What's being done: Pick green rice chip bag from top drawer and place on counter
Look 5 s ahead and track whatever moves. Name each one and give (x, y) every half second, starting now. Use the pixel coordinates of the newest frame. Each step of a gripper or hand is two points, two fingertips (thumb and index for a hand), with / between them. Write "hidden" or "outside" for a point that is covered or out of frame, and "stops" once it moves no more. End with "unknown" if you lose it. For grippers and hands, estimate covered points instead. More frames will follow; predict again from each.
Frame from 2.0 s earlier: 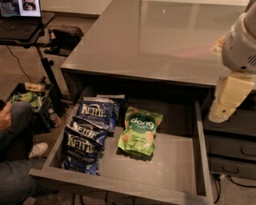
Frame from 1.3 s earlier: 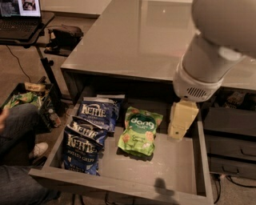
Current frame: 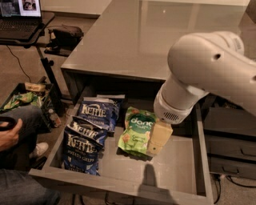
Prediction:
green rice chip bag: (140, 132) (140, 132) (140, 132) (140, 132) (140, 132) (140, 132) (140, 132) (141, 131) (142, 129) (147, 128) (152, 127)
robot gripper: (151, 154)/(158, 107) (146, 156)/(154, 112) (142, 157)/(150, 117) (136, 156)/(145, 120) (129, 152)/(140, 119) (132, 152)/(141, 121) (135, 152)/(142, 124) (136, 151)/(142, 128) (138, 147)/(141, 134) (143, 145)/(146, 133) (148, 143)/(152, 132)
human hand: (20, 120)/(10, 126) (20, 118)/(10, 124) (20, 116)/(10, 122) (23, 117)/(14, 122) (32, 123)/(23, 128) (38, 130)/(28, 134) (35, 132)/(25, 136) (24, 127)/(16, 132) (1, 115)/(0, 123) outside outside

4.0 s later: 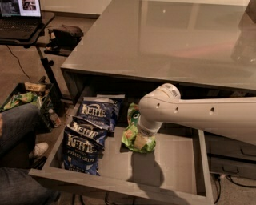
green rice chip bag: (142, 129) (147, 128) (152, 127) (161, 126) (168, 121) (172, 115) (174, 107) (174, 97) (172, 91) (168, 84) (159, 69)
robot gripper: (138, 147)/(141, 134) (143, 145)/(146, 133) (148, 143)/(152, 132) (154, 141)/(159, 129) (160, 136)/(165, 124) (164, 130)/(168, 118) (166, 123)/(170, 110) (165, 115)/(170, 102) (163, 110)/(167, 97) (159, 102)/(164, 90) (153, 86)/(157, 74)

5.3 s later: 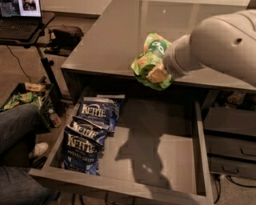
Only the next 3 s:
green rice chip bag: (155, 62) (147, 57) (138, 54) (132, 55) (130, 55) (130, 54) (131, 53)
robot gripper: (150, 78)/(154, 67) (143, 72)/(147, 61) (134, 69)/(138, 58) (129, 69)/(133, 58) (127, 68)/(131, 58) (127, 67)/(131, 56) (127, 66)/(132, 55)

